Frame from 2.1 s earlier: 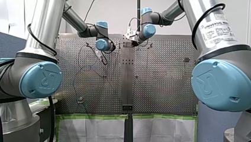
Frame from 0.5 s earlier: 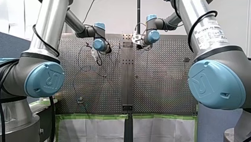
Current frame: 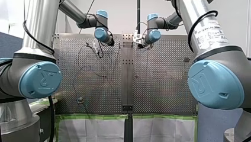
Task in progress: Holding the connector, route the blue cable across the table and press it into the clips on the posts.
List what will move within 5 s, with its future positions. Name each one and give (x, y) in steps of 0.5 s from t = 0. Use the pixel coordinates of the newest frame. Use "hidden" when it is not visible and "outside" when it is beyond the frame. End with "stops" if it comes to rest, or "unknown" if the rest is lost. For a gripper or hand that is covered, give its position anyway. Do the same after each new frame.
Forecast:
robot's left gripper: (112, 42) (115, 47) (118, 44) (123, 40) (128, 43) (131, 41) (131, 45) (129, 46) (129, 47) (127, 53) (128, 61)
robot's right gripper: (139, 46) (140, 45) (140, 45) (141, 45) (141, 44) (142, 44) (142, 43) (142, 43) (142, 44) (143, 47) (144, 54)

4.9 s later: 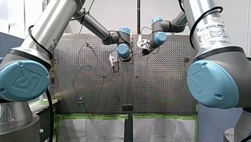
blue cable with connector: (99, 68) (100, 69) (102, 69) (103, 69) (104, 69) (105, 69) (105, 69) (105, 69) stops
robot's left gripper: (128, 58) (128, 72) (130, 72) (130, 76) (131, 78) (129, 73) (130, 73) (130, 73) (136, 70) (145, 72) (146, 78)
robot's right gripper: (143, 53) (145, 64) (147, 72) (148, 77) (150, 76) (153, 74) (155, 74) (157, 74) (159, 75) (163, 72) (164, 72)

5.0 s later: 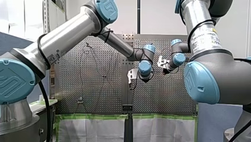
blue cable with connector: (107, 68) (107, 68) (107, 69) (108, 69) (108, 69) (109, 69) (109, 68) (110, 67) (111, 66) stops
robot's left gripper: (146, 78) (146, 78) (147, 71) (148, 77) (149, 77) (148, 75) (147, 68) (147, 59) (148, 43) (147, 45) (145, 46)
robot's right gripper: (164, 72) (162, 72) (162, 72) (163, 72) (163, 72) (163, 71) (162, 60) (162, 50) (162, 42) stops

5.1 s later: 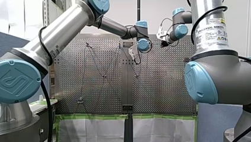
robot's left gripper: (145, 46) (144, 49) (144, 50) (144, 52) (146, 49) (143, 41) (139, 34) (136, 26) (131, 20) (131, 32) (137, 49)

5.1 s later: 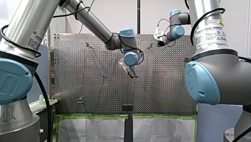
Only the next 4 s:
robot's left gripper: (138, 53) (140, 68) (132, 72) (122, 77) (109, 84) (102, 91) (100, 93) stops

